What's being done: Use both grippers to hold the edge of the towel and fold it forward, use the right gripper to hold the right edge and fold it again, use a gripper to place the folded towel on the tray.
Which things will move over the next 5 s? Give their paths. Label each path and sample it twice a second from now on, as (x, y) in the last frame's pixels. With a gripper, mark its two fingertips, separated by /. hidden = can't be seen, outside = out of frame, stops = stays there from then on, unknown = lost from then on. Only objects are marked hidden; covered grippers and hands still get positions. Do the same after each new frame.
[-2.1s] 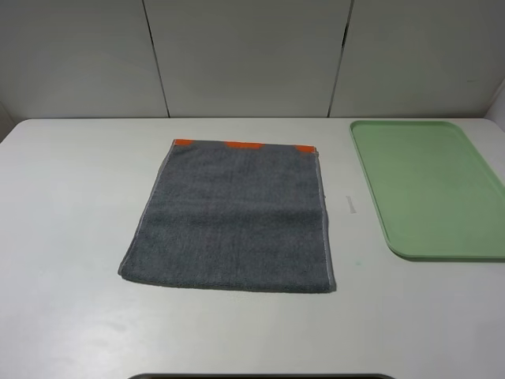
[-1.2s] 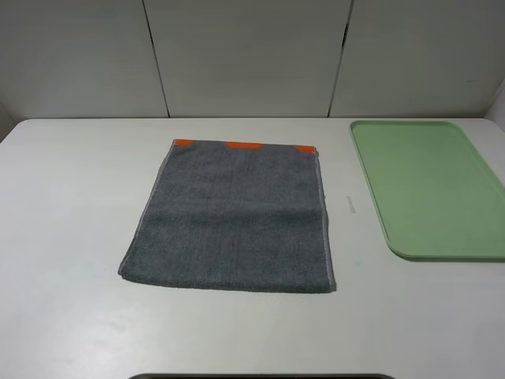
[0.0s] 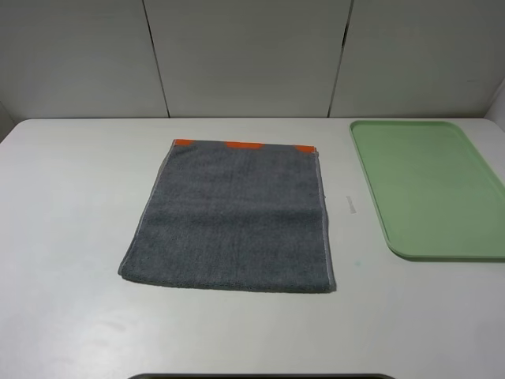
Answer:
left gripper: outside outside outside (28, 266)/(26, 189) (68, 307)/(72, 225) (90, 315)/(96, 240) (108, 316)/(117, 247) (123, 315)/(133, 251) (133, 316)/(145, 254) (141, 313)/(153, 254) (145, 309)/(157, 253)
right gripper: outside outside outside (416, 211)/(457, 161) (339, 259)/(370, 200) (310, 285)/(330, 218) (307, 296)/(316, 228) (307, 304)/(312, 240) (305, 312)/(309, 252) (304, 317)/(308, 258) (303, 318)/(308, 259)

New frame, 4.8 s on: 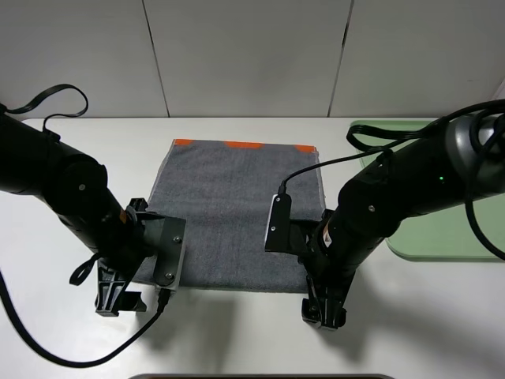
gray towel with orange pattern: (234, 218) (234, 218) (233, 221) (234, 225) (235, 225) (234, 226) (232, 227) (229, 229) (228, 241) (228, 253) (229, 248)
left gripper: (146, 308)/(156, 252) (144, 311)/(158, 255) (145, 303)/(156, 266) (149, 281)/(151, 275) (150, 277)/(151, 272) (145, 278)/(147, 273) (132, 280)/(135, 275) (120, 282)/(122, 276) (111, 286)/(113, 280) (103, 289)/(105, 282) (114, 259)/(115, 252)
right gripper: (304, 318)/(308, 259) (303, 319)/(307, 259) (304, 310)/(307, 271) (306, 291)/(307, 284) (306, 287)/(307, 282) (308, 287)/(308, 281) (312, 284)/(313, 278) (316, 282)/(317, 276) (327, 292)/(328, 285) (337, 300)/(339, 293) (338, 263)/(339, 256)

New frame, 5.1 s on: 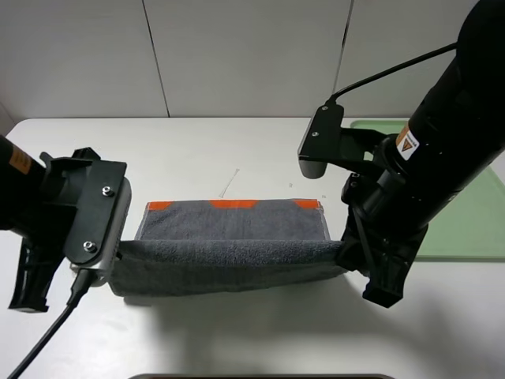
gray towel with orange pattern: (229, 247) (227, 240) (226, 234) stops
left gripper: (115, 254)/(117, 247) (122, 230)/(124, 223) (129, 205)/(131, 199) (140, 197)/(141, 191) (148, 195)/(150, 190) (150, 197)/(151, 183) (150, 217)/(151, 164) (148, 212)/(147, 159) (133, 184)/(117, 130) (86, 174)/(38, 120) outside
right gripper: (338, 257)/(339, 250) (329, 228)/(330, 221) (319, 198)/(321, 192) (310, 191)/(312, 186) (307, 194)/(309, 189) (305, 197)/(309, 184) (296, 211)/(311, 165) (291, 210)/(309, 163) (283, 206)/(307, 158) (285, 217)/(312, 165) (286, 222)/(314, 168)

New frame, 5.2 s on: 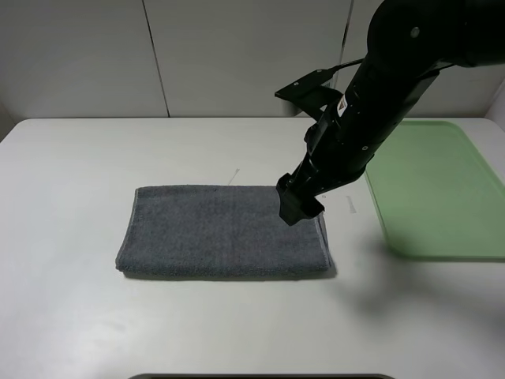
gray towel with orange pattern: (226, 232) (226, 232) (226, 232) (226, 232) (226, 232) (226, 232) (226, 232) (226, 232) (227, 232) (233, 232) (244, 228)
right gripper: (285, 222)/(313, 168) (283, 222)/(315, 171) (280, 222)/(317, 173) (276, 221)/(320, 180) (270, 219)/(328, 200) (283, 218)/(342, 207) (295, 222)/(351, 218) (293, 230)/(346, 226) (295, 231)/(342, 228) (305, 229)/(330, 226) (317, 221)/(323, 218)

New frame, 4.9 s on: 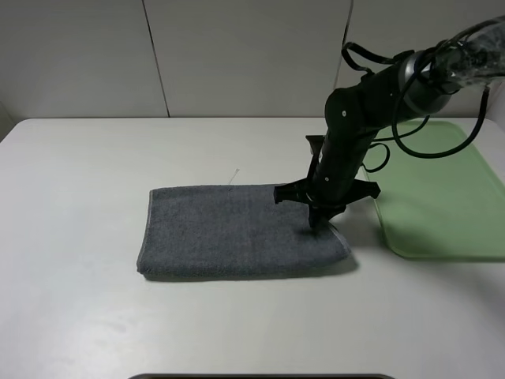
gray towel with orange pattern: (239, 231) (270, 213) (301, 195) (314, 188) (295, 199) (279, 206) stops
right gripper: (314, 227)/(320, 224) (332, 191)/(338, 188) (350, 154)/(355, 152) (348, 141)/(354, 139) (305, 161)/(311, 159) (270, 176)/(282, 172) (241, 184)/(285, 170) (237, 183)/(290, 163) (271, 175)/(315, 149) (287, 195)/(327, 168) (286, 203)/(322, 177)

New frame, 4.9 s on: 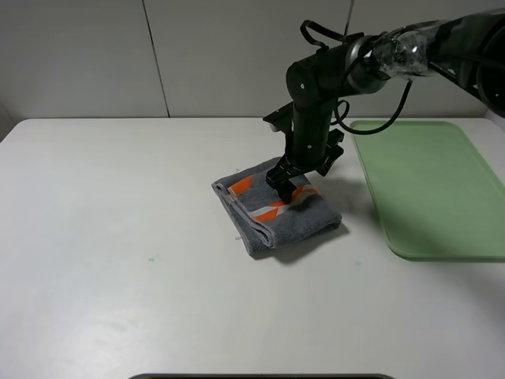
gray towel with orange pattern: (276, 207) (276, 207) (277, 204) (289, 195) (333, 185) (377, 175) (421, 164) stops
right gripper: (286, 203)/(323, 176) (286, 204)/(316, 180) (291, 196)/(297, 190) (303, 187)/(309, 183) (347, 177)/(353, 172) (391, 166)/(397, 161) (436, 155)/(442, 150) (429, 156)/(459, 148) (423, 156)/(477, 145) (432, 138)/(493, 135) (439, 123)/(503, 122)

